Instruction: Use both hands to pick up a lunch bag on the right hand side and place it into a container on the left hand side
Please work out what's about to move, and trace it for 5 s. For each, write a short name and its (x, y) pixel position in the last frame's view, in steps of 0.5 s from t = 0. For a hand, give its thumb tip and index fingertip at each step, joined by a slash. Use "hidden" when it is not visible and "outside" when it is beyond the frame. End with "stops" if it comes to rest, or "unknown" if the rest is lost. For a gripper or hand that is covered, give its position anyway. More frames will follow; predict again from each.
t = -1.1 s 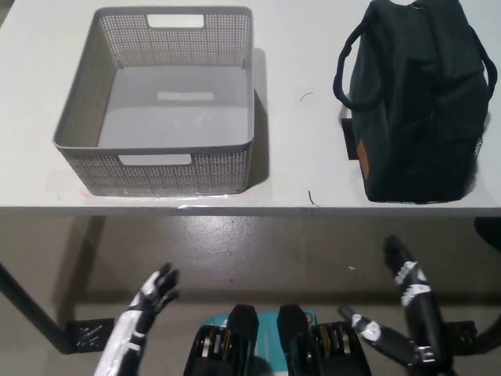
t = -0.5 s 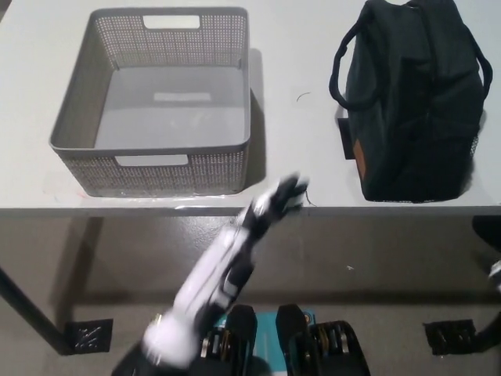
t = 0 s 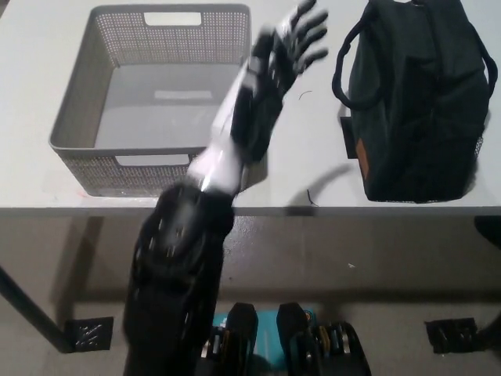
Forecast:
black lunch bag: (417, 98) (417, 98) (417, 98) (417, 98) (419, 97) (411, 96) (397, 95) (381, 85) (370, 66) (372, 35) (334, 14)
left hand: (266, 33)/(311, 2) (287, 1)/(326, 0) (287, 0)/(318, 0) (271, 0)/(292, 0) (322, 14)/(333, 27) (363, 44)/(364, 57) (381, 69)/(368, 73) (368, 57)/(353, 64) (365, 26)/(347, 37) (367, 3)/(348, 7) (321, 0)/(297, 0)
right hand: outside outside outside (482, 43)/(495, 23) (471, 37)/(484, 23) (448, 51)/(467, 31) (418, 70)/(445, 41) (403, 61)/(431, 38) (386, 30)/(427, 21) (395, 5)/(435, 4) (361, 0)/(401, 0)

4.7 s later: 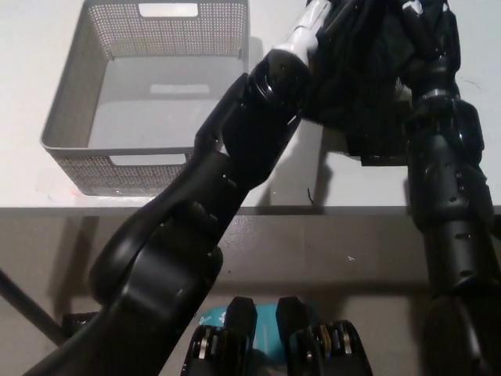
black lunch bag: (373, 22) (308, 9) (227, 1) (177, 11) (168, 51) (180, 68) (171, 71) (176, 71) (180, 71) stops
left hand: (366, 0)/(346, 0) (291, 0)/(264, 0) (191, 0)/(165, 0) (145, 0)/(127, 0) (131, 0)/(125, 0) (93, 39)/(91, 41) (23, 70)/(20, 75) (89, 160)/(85, 153) (140, 238)/(133, 222) (157, 285)/(150, 270) (158, 302)/(153, 292)
right hand: (399, 0)/(438, 0) (336, 0)/(376, 0) (245, 0)/(286, 0) (189, 0)/(231, 0) (156, 12)/(216, 0) (209, 65)/(252, 14) (357, 125)/(397, 57) (367, 184)/(401, 107) (361, 247)/(390, 174) (335, 303)/(361, 250) (322, 324)/(348, 281)

